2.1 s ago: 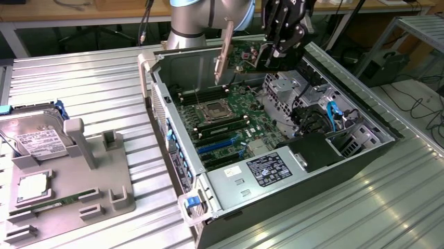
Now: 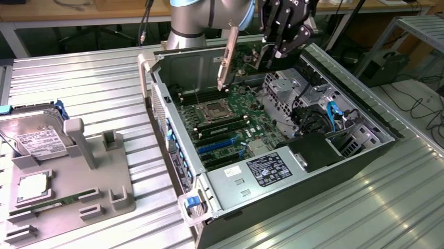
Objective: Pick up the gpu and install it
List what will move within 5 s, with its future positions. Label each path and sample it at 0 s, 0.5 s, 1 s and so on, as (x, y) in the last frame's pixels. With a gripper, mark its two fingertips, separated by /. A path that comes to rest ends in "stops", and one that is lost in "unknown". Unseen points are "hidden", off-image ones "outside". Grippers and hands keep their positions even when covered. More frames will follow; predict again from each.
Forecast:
green graphics card with fan: (262, 58) (262, 58) (262, 59) (262, 60) (262, 60) (263, 61) (263, 61) (263, 62) (260, 64) (258, 67) (255, 69)
gripper: (266, 62)/(271, 68) (266, 62)/(272, 68) (266, 62)/(272, 68) (266, 62)/(272, 68) (265, 62)/(272, 68) (265, 62)/(272, 68) (265, 63)/(272, 68) (264, 63)/(271, 69) (262, 67)/(269, 72) (261, 70)/(267, 76) (261, 72)/(267, 78)

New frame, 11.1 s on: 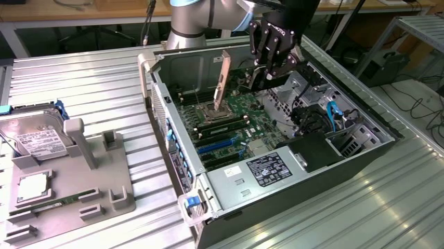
green graphics card with fan: (253, 77) (246, 81) (243, 82) (243, 83) (242, 84) (241, 85) (241, 85) (240, 86) (240, 87) stops
gripper: (259, 81)/(264, 87) (252, 83)/(257, 89) (251, 84)/(255, 90) (250, 85)/(255, 91) (249, 85)/(254, 91) (249, 85)/(254, 91) (248, 86)/(253, 92) (248, 87)/(252, 93) stops

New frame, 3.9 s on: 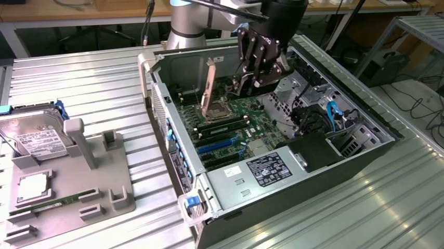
green graphics card with fan: (240, 86) (240, 88) (239, 89) (239, 90) (238, 93) (238, 96) (238, 98) (237, 101) (235, 104) (232, 107) (230, 106)
gripper: (247, 88)/(252, 94) (247, 88)/(252, 94) (247, 89)/(251, 96) (246, 91)/(251, 97) (246, 93)/(250, 99) (244, 96)/(249, 102) (245, 99)/(249, 105) (244, 102)/(249, 108) (241, 105)/(245, 111) (239, 107)/(243, 113) (236, 106)/(240, 112)

